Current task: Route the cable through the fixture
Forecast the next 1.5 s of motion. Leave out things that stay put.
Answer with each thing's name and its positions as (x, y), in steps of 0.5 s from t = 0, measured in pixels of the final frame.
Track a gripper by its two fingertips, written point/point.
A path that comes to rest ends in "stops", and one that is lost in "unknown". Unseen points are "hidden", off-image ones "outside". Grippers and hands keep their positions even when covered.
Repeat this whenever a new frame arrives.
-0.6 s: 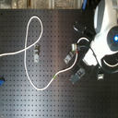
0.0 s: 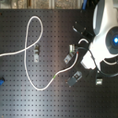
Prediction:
robot's right gripper: (91, 50)/(92, 49) (89, 50)/(90, 49) (87, 53)/(88, 52) (90, 53)/(91, 53)

